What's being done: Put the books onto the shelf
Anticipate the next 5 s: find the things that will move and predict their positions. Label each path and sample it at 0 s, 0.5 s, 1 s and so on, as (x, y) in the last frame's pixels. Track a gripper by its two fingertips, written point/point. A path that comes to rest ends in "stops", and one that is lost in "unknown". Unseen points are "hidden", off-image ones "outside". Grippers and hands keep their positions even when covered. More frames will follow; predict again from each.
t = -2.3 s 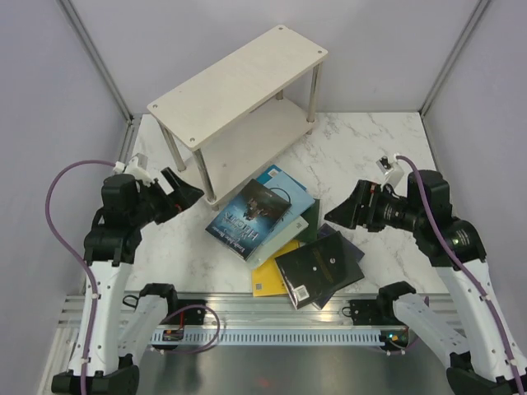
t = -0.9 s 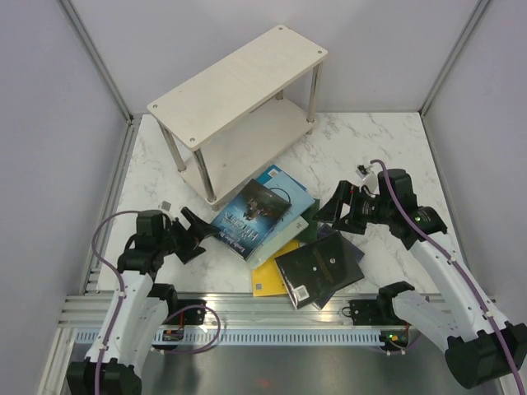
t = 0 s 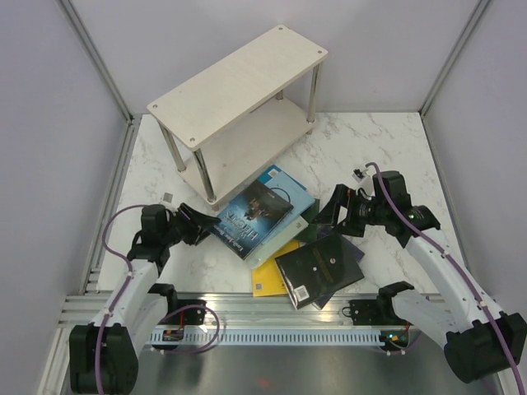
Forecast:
dark blue illustrated book: (250, 219) (251, 219) (248, 216) (249, 216) (252, 220) (254, 222) (251, 216) (249, 199) (257, 152) (271, 84) (281, 50)
robot's left gripper: (215, 228)/(219, 220) (214, 225)/(217, 219) (208, 206)/(209, 205) (210, 204)/(210, 204) (213, 217)/(213, 216) (213, 217)/(213, 217) (213, 220)/(213, 219) (212, 221)/(212, 220) (207, 209)/(214, 194) (207, 211)/(215, 196) (206, 218)/(215, 203)
robot's right gripper: (313, 221)/(331, 229) (313, 224)/(331, 232) (313, 224)/(332, 232) (312, 221)/(329, 230) (299, 218)/(307, 235) (273, 228)/(282, 246) (261, 218)/(267, 234) (262, 204)/(263, 207) (287, 163)/(289, 166) (306, 85)/(309, 87) (290, 51)/(291, 55)

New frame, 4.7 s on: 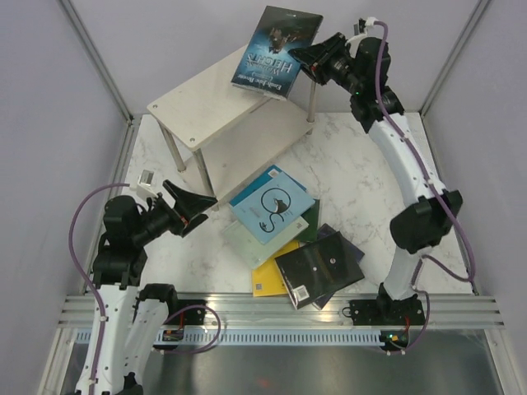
dark blue illustrated book: (278, 53) (284, 48) (287, 50) stops
light blue book with line drawing: (273, 207) (273, 207) (273, 207) (273, 207) (273, 207) (273, 207) (273, 207) (273, 207) (271, 204) (271, 191) (271, 140)
robot's left gripper: (207, 214)/(215, 199) (206, 220)/(214, 205) (206, 221)/(215, 205) (205, 221)/(215, 205) (211, 233)/(224, 216) (216, 232)/(230, 216) (215, 232)/(228, 216) (214, 232)/(228, 217) (214, 233)/(228, 218) (212, 230)/(226, 214) (210, 221)/(224, 206)
robot's right gripper: (293, 52)/(294, 56) (297, 46)/(298, 51) (297, 39)/(305, 62) (302, 71)/(313, 92) (315, 148)/(330, 166) (314, 196)/(330, 213) (300, 197)/(312, 212) (298, 198)/(304, 211) (295, 200)/(295, 200) (295, 185)/(295, 185) (308, 136)/(308, 136)

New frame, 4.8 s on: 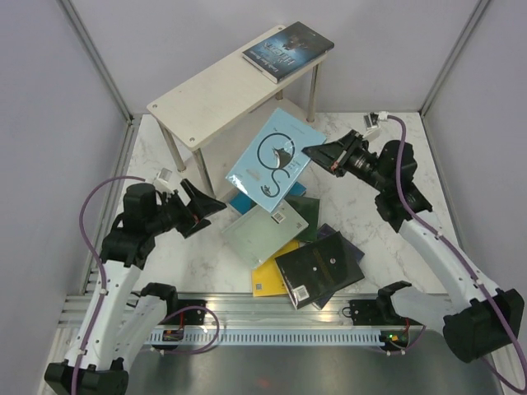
light blue book with line drawing: (275, 160) (264, 100) (217, 100) (211, 102) (207, 105) (208, 106) stops
robot's left gripper: (210, 220)/(224, 205) (209, 226)/(222, 212) (208, 227)/(222, 213) (208, 229)/(222, 214) stops
robot's right gripper: (305, 150)/(305, 150) (297, 90)/(297, 91) (248, 92)/(248, 92) (243, 98)/(243, 98) (232, 93)/(236, 104) (237, 98)/(242, 110) (243, 111)/(243, 111) (239, 103)/(242, 110) (243, 113)/(249, 126) (253, 126)/(257, 132) (253, 127)/(253, 127)

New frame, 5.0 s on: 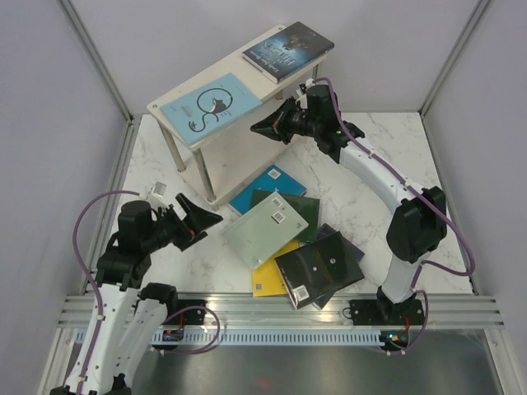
robot's left gripper: (207, 232)/(221, 217) (206, 231)/(221, 216) (207, 231)/(221, 215) (207, 231)/(222, 214) (207, 227)/(223, 210) (207, 225)/(223, 209) (207, 225)/(223, 209) (207, 225)/(223, 209) (212, 253)/(228, 237) (226, 259)/(243, 244) (231, 255)/(245, 239)
robot's right gripper: (253, 128)/(253, 128) (250, 121)/(250, 121) (244, 106)/(244, 106) (239, 105)/(239, 105) (234, 98)/(234, 98) (230, 98)/(230, 98) (227, 98)/(227, 99) (246, 104)/(248, 118) (294, 179)/(309, 190) (298, 208)/(318, 218) (292, 211)/(310, 219)

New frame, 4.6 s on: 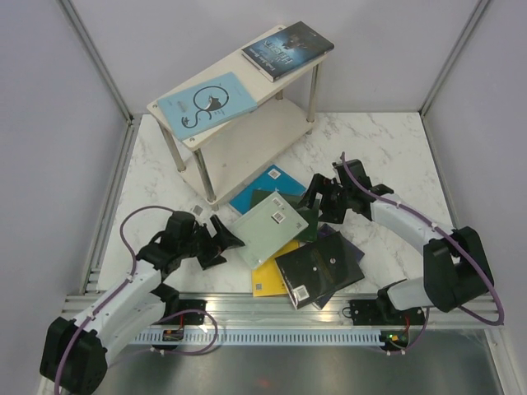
pale green book: (264, 230) (262, 232) (260, 233) (257, 222) (246, 164) (220, 73) (213, 85) (210, 96) (203, 92) (202, 90) (205, 94)
robot's left gripper: (226, 258)/(243, 243) (233, 254)/(247, 237) (240, 241)/(248, 229) (241, 230)/(243, 226) (234, 166)/(236, 164) (189, 57)/(191, 53) (187, 69)/(189, 64) (192, 93)/(193, 88) (182, 86)/(183, 81) (183, 88)/(184, 83) (173, 100)/(182, 76)
robot's right gripper: (297, 208)/(318, 218) (290, 212)/(307, 220) (289, 226)/(296, 229) (286, 229)/(294, 232) (313, 160)/(333, 169) (314, 172)/(336, 182) (316, 176)/(337, 186) (315, 182)/(336, 192) (314, 183)/(336, 192) stops

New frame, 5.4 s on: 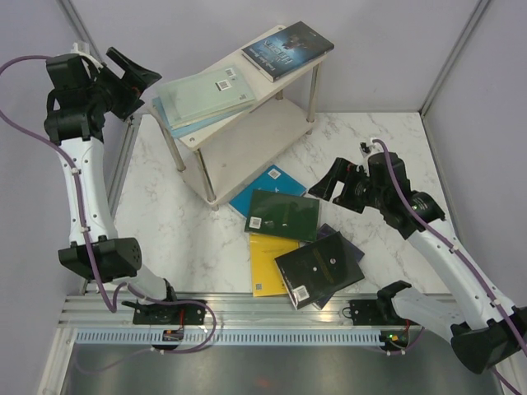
dark green book: (282, 216) (282, 216) (282, 216) (282, 216) (278, 212) (285, 215) (277, 211) (268, 205) (261, 207) (253, 207) (248, 200)
robot's left gripper: (143, 99)/(159, 76) (142, 134)/(162, 113) (195, 201)/(219, 188) (193, 210)/(217, 198) (193, 217)/(217, 205) (206, 219)/(226, 208) (214, 210)/(232, 201) (221, 202)/(235, 193) (230, 190)/(230, 189) (223, 189)/(224, 187) (215, 185)/(215, 183)
robot's right gripper: (311, 190)/(333, 199) (306, 201)/(329, 210) (308, 204)/(330, 214) (300, 200)/(316, 214) (301, 202)/(302, 203) (306, 201)/(307, 202) (301, 184)/(301, 186) (291, 185)/(291, 187) (280, 186)/(280, 188) (287, 183)/(292, 201) (285, 197)/(289, 216)

